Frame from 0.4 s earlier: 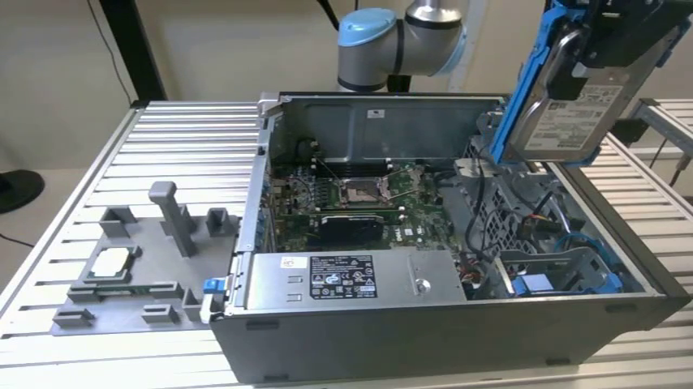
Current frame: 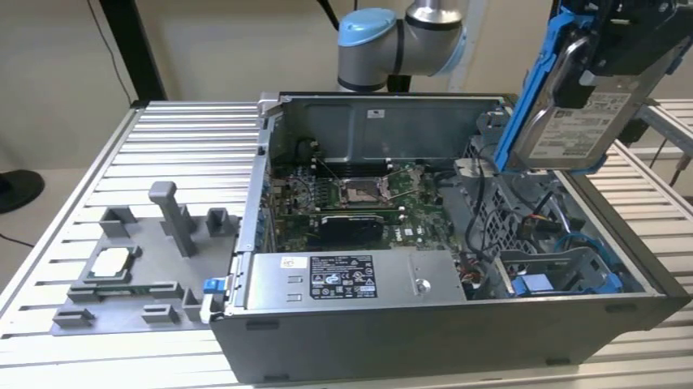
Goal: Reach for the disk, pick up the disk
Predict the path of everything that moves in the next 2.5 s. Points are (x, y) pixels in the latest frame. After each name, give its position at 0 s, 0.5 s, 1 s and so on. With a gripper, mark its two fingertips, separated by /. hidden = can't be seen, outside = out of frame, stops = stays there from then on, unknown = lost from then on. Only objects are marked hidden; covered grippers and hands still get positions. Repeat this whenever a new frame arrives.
hard disk in blue caddy: (592, 94) (598, 104) (605, 113) (613, 122) (617, 128) (620, 133)
gripper: (571, 99)/(571, 99) (578, 109)/(578, 109) (586, 119)/(586, 119) (594, 129)/(594, 129) (600, 136)/(600, 136) (603, 139)/(603, 139)

